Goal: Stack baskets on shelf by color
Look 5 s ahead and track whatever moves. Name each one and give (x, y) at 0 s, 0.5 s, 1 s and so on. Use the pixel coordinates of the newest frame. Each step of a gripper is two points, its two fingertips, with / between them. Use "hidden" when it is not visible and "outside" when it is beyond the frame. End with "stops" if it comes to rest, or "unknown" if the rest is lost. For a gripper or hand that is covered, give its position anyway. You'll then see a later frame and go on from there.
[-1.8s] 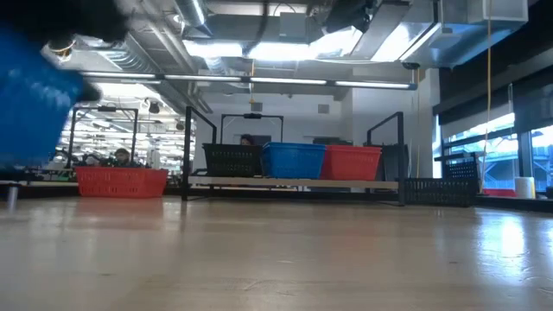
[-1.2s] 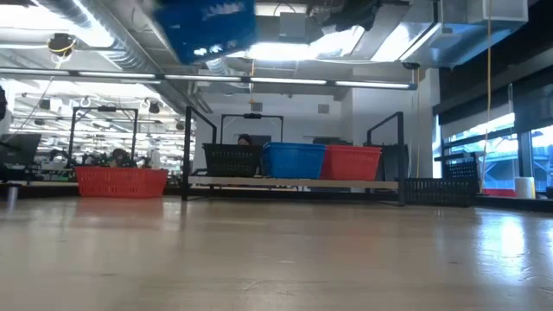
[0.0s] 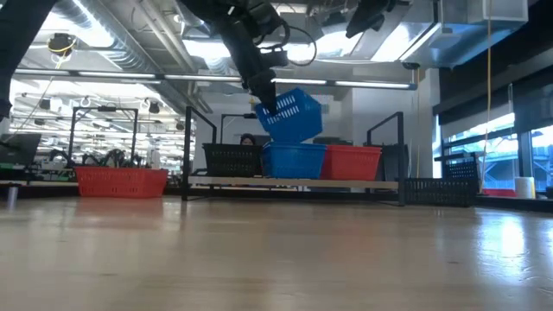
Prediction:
blue plastic basket: (289, 117) (292, 133) (294, 149) (295, 155) stops
black plastic basket: (437, 192) (437, 192) (437, 192) (437, 192) (437, 192) (437, 192) (437, 192) (437, 192) (437, 192) (441, 155) (412, 87)
left gripper: (273, 116)/(276, 111) (254, 104)/(257, 100) (235, 92)/(238, 89) (213, 84)/(217, 82) (189, 79)/(194, 78) (166, 75)/(171, 74) (157, 73)/(163, 73) (157, 73)/(163, 73) (157, 73)/(163, 73) (159, 72)/(165, 72) (179, 65)/(184, 64)
right gripper: (347, 37)/(351, 37) (350, 37)/(354, 38) (353, 38)/(357, 39) (372, 61)/(376, 61) (400, 98)/(406, 99) (429, 136)/(435, 136) (439, 167)/(447, 171) (440, 175)/(448, 181) (448, 189)/(452, 187) (444, 152)/(447, 149) (424, 86)/(428, 83)

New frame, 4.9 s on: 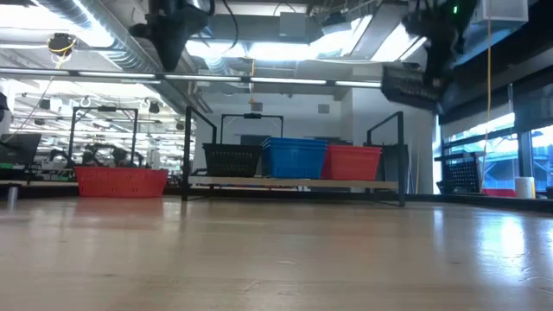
black plastic basket: (418, 89) (385, 79) (361, 76) (356, 79) stops
left gripper: (168, 72)/(173, 71) (225, 39)/(229, 37) (259, 20)/(263, 17) (299, 24)/(303, 22) (310, 39)/(315, 34) (317, 62)/(323, 56) (318, 70)/(324, 67) (317, 70)/(324, 67) (317, 70)/(324, 66) (318, 69)/(325, 65) (321, 67)/(327, 62)
right gripper: (429, 87)/(433, 85) (408, 79)/(408, 76) (391, 77)/(388, 73) (386, 79)/(383, 75) stops

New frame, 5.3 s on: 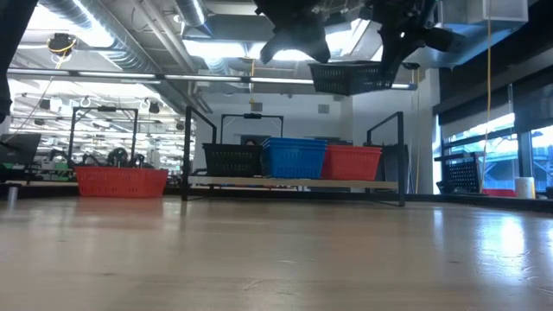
black plastic basket: (353, 78) (350, 77) (350, 77) (349, 77) (347, 76) (343, 77) (322, 87) (272, 96) (240, 105) (238, 118) (235, 131)
left gripper: (323, 64)/(329, 59) (322, 65)/(328, 59) (322, 68)/(328, 63) (321, 69)/(327, 65) (321, 70)/(326, 66) (320, 70)/(325, 67) (307, 74)/(311, 70) (266, 77)/(269, 74) (240, 86)/(243, 83) (238, 101)/(241, 99) (233, 104)/(236, 101)
right gripper: (383, 76)/(380, 72) (380, 75)/(378, 71) (380, 75)/(378, 71) (379, 76)/(377, 71) (378, 76)/(375, 71) (376, 76)/(371, 70) (373, 66)/(365, 59) (373, 49)/(365, 43) (374, 41)/(366, 35) stops

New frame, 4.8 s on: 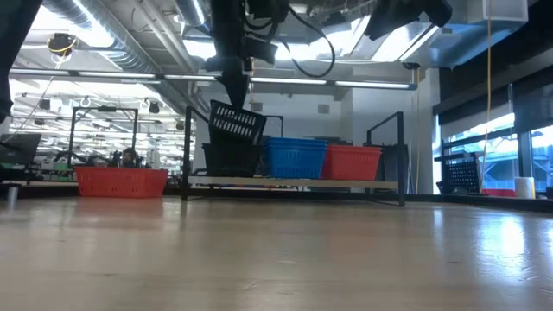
black plastic basket: (236, 127) (234, 140) (233, 154) stops
left gripper: (237, 111)/(239, 109) (226, 88)/(230, 86) (216, 64)/(220, 63) (173, 78)/(179, 77) (133, 101)/(142, 101) (139, 128)/(148, 127) (144, 154)/(153, 152) (142, 165)/(151, 163) (138, 166)/(147, 164) (133, 168)/(138, 167) (130, 173)/(137, 171)
right gripper: (372, 40)/(365, 34) (374, 38)/(366, 32) (375, 37)/(367, 31) (374, 34)/(367, 28) (373, 30)/(366, 25) (374, 26)/(367, 22) (374, 22)/(368, 18) stops

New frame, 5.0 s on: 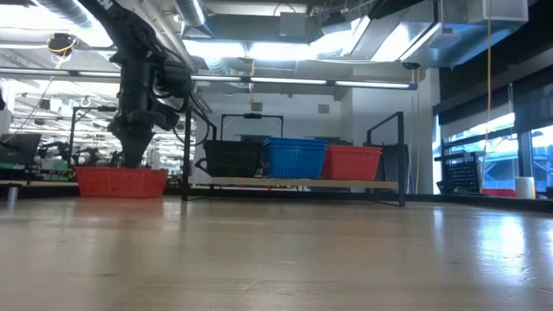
red plastic basket: (121, 182) (120, 182) (120, 182) (119, 182) (125, 148) (131, 114) (137, 79) (186, 70) (239, 66) (256, 57) (264, 55)
left gripper: (130, 173)/(137, 171) (134, 174)/(139, 172) (139, 175)/(142, 173) (143, 176)/(145, 174) (147, 140)/(149, 137) (151, 104)/(154, 100) (155, 67)/(158, 63) (178, 60)/(181, 55) (218, 79)/(223, 75) (235, 75)/(240, 69) (244, 72)/(249, 67)
right gripper: (374, 20)/(368, 16) (373, 19)/(367, 15) (371, 18)/(365, 14) (370, 16)/(364, 13) (370, 18)/(364, 14) (370, 19)/(364, 15) (370, 20)/(364, 16) (359, 27)/(354, 18) (317, 26)/(312, 17) (301, 19)/(295, 11) (302, 37)/(291, 26)

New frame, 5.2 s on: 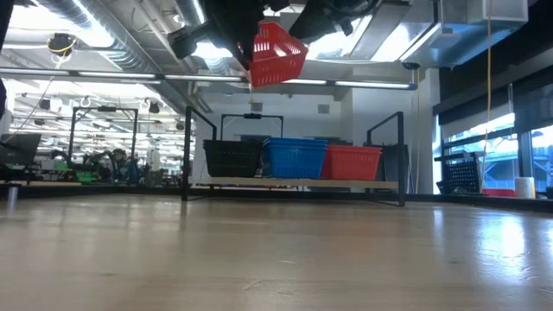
red plastic basket: (268, 54) (275, 53) (278, 52) (278, 51) (278, 51) (278, 51) (279, 53) (279, 52) (279, 51) (281, 55) (283, 57)
left gripper: (247, 71)/(252, 66) (254, 69)/(259, 63) (260, 68)/(265, 60) (265, 68)/(271, 57) (265, 67)/(272, 55) (265, 67)/(272, 55) (271, 67)/(277, 57) (270, 66)/(276, 55) (265, 63)/(272, 52) (264, 64)/(274, 53) (267, 70)/(278, 58)
right gripper: (302, 44)/(289, 32) (304, 44)/(291, 34) (301, 44)/(293, 37) (296, 44)/(293, 39) (296, 44)/(292, 39) (296, 44)/(292, 39) (296, 44)/(292, 39) (296, 44)/(292, 39) (296, 45)/(293, 40) stops

